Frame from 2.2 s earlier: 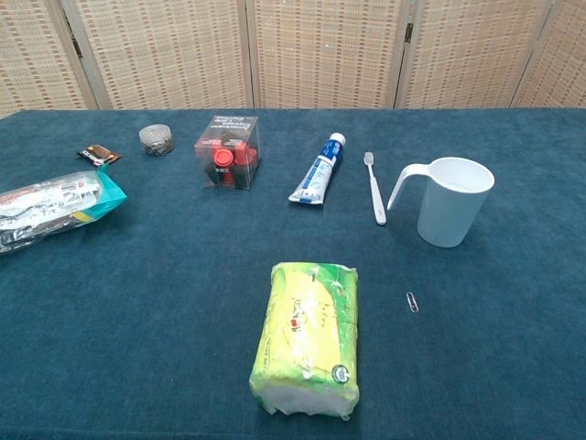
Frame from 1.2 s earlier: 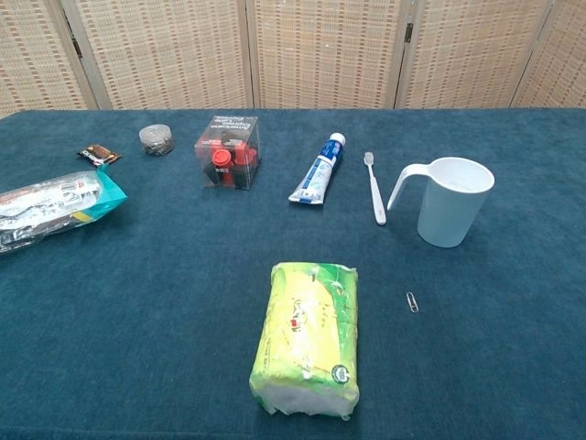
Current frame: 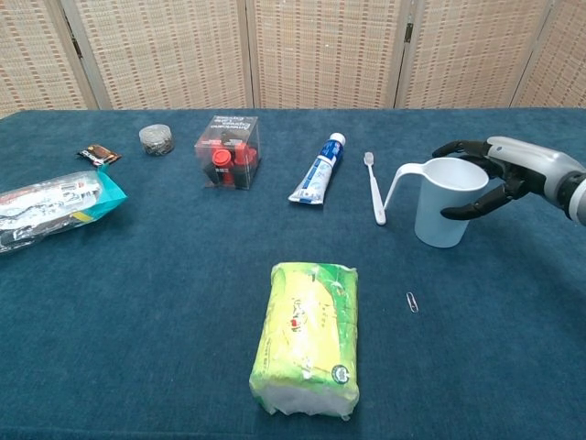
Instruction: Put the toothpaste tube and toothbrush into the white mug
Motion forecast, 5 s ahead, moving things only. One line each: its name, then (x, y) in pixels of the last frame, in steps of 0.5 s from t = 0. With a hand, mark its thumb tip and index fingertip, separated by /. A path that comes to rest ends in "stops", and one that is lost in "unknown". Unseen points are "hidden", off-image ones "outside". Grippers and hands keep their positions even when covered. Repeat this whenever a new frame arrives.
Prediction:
white mug: (444, 201) (409, 208) (381, 230) (390, 234) stops
blue and white toothpaste tube: (320, 170) (320, 170) (320, 170) (320, 170) (320, 170) (320, 170) (320, 170) (320, 171) (320, 171) (354, 168) (365, 163)
white toothbrush: (375, 189) (375, 189) (375, 189) (375, 189) (375, 189) (375, 189) (375, 189) (375, 189) (375, 189) (388, 181) (399, 162)
right robot hand: (442, 213)/(433, 154) (409, 222)/(401, 162) (380, 242)/(361, 172) (404, 212)/(373, 127) (421, 159)/(385, 81) (374, 159)/(336, 102) (343, 157)/(308, 132) (330, 157)/(297, 150) (320, 166)/(288, 160) (357, 168)/(324, 161) (428, 159)/(391, 154)

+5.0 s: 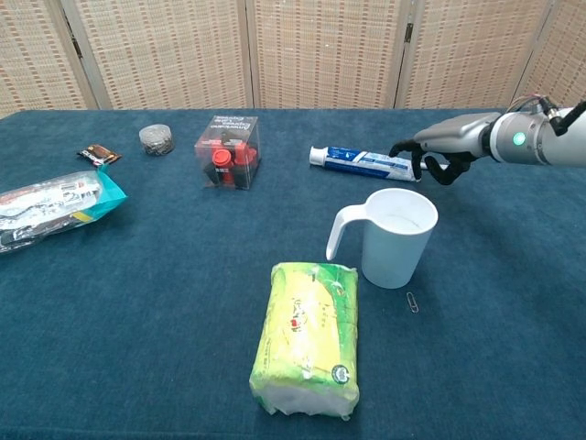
blue and white toothpaste tube: (365, 163) (365, 163) (365, 163) (365, 164) (365, 166) (365, 165) (371, 165) (381, 162) (422, 158) (504, 165) (493, 166)
right robot hand: (428, 159)/(391, 154) (394, 183)/(361, 126) (380, 181)/(358, 131) (385, 182)/(363, 139) (384, 185)/(365, 143) (385, 185)/(374, 152) (393, 187)/(385, 157) (408, 175)/(399, 151) (458, 157)/(445, 138) (539, 153)/(521, 136) (513, 156)/(500, 139)

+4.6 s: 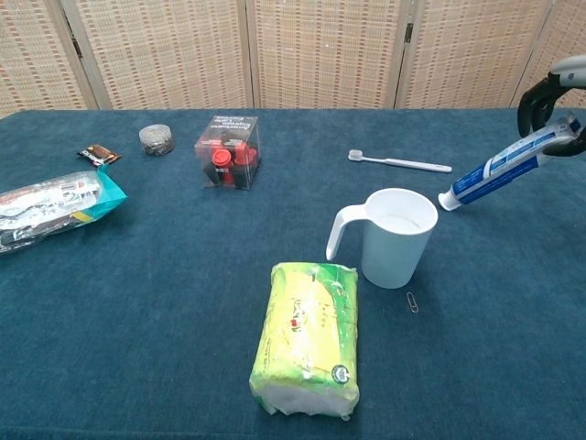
blue and white toothpaste tube: (509, 164) (489, 167) (451, 161) (390, 203) (376, 214) (376, 214) (376, 214) (404, 203) (435, 200) (443, 203) (443, 203)
right robot hand: (544, 151)/(524, 135) (505, 157)/(494, 140) (449, 154)/(413, 106) (435, 159)/(393, 103) (428, 193)/(371, 142) (419, 209)/(359, 184) (414, 214)/(371, 196) (430, 209)/(405, 189) (448, 210)/(410, 169) (446, 215)/(407, 174) (444, 216)/(419, 188)

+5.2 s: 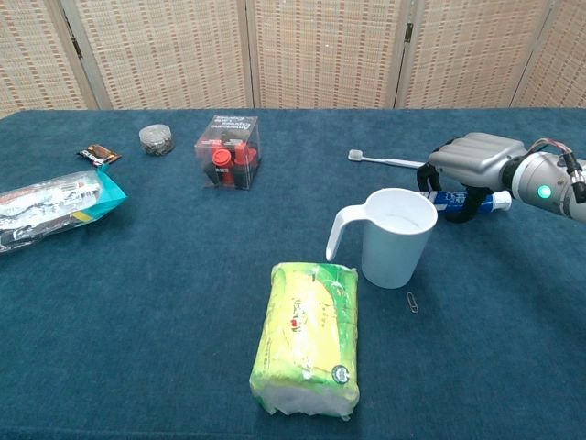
blue and white toothpaste tube: (443, 203) (444, 195) (418, 126) (385, 78) (366, 116) (365, 148) (375, 165) (388, 172) (384, 179) (386, 192) (394, 197)
right robot hand: (445, 216)/(424, 192) (435, 204)/(424, 182) (417, 135)/(408, 99) (385, 83)/(385, 37) (368, 124)/(369, 76) (365, 159)/(367, 111) (375, 173)/(376, 126) (387, 182)/(389, 134) (388, 182)/(377, 127) (395, 187)/(368, 128) (413, 183)/(388, 85)

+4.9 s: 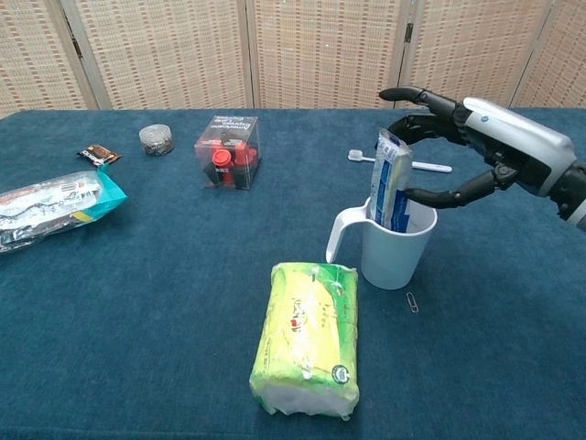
blue and white toothpaste tube: (390, 197) (408, 199) stops
white toothbrush: (399, 162) (399, 162) (399, 162) (399, 162) (399, 162) (399, 162) (399, 163) (395, 165) (394, 166) (394, 166) (387, 171)
right robot hand: (404, 192)/(380, 94) (451, 147)/(421, 49) (459, 116)/(434, 51) (438, 143)/(413, 111) (438, 166)/(412, 135) (438, 175)/(415, 152) (440, 177)/(419, 154) (435, 181)/(411, 158) (426, 187)/(398, 161) (419, 188)/(391, 162) (411, 190)/(382, 170)

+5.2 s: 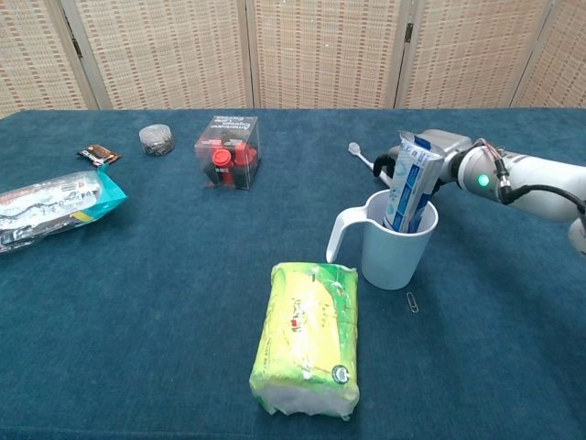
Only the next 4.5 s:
white toothbrush: (382, 175) (380, 177) (379, 176) (379, 173) (379, 173) (378, 174) (371, 179) (367, 194) (366, 197) (372, 201)
right robot hand: (407, 192)/(376, 175) (420, 203)/(377, 179) (416, 203)/(374, 182) (434, 193)/(412, 167) (443, 179)/(414, 149) (415, 194)/(371, 158) (401, 190)/(354, 167) (406, 198)/(355, 174) (395, 208)/(353, 186) (387, 211)/(359, 197)

